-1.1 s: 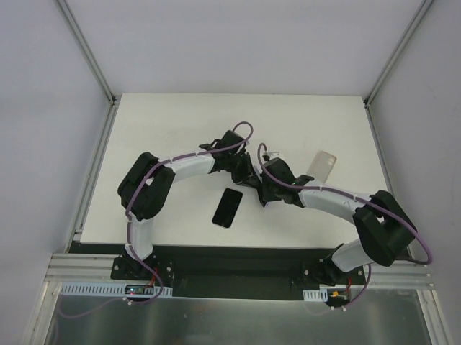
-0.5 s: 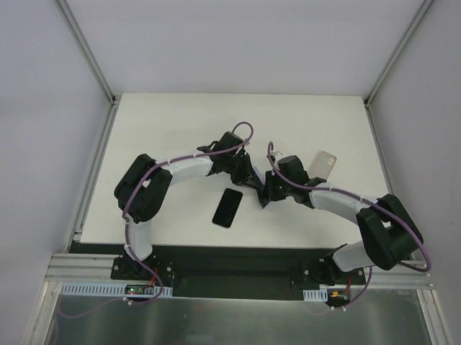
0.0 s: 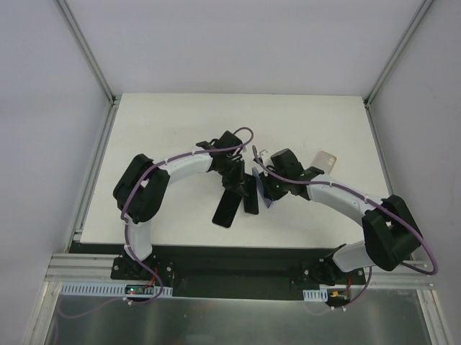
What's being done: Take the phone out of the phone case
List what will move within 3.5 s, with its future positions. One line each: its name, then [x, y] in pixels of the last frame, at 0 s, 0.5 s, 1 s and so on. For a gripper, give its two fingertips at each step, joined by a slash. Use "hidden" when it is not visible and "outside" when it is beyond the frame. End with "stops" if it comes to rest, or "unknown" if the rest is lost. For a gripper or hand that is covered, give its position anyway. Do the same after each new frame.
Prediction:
black smartphone: [250, 194] [243, 199] [238, 195] [221, 159] [195, 151] [177, 147] stops
lavender phone case: [262, 188] [261, 188] [271, 168] [280, 168] [273, 162] [269, 158] stops
robot's left gripper: [244, 194]/[245, 194] [233, 201]/[235, 201] [236, 194]/[237, 193] [217, 157]/[218, 156] [187, 142]/[189, 142] [173, 144]/[175, 144] [181, 143]/[188, 144] [180, 157]/[190, 157]
robot's right gripper: [264, 195]/[265, 194] [264, 192]/[266, 191] [276, 174]/[277, 174] [283, 173]/[284, 173] [269, 152]/[288, 159] [290, 157]/[313, 163] [299, 171]/[323, 176] [307, 174]/[333, 179]

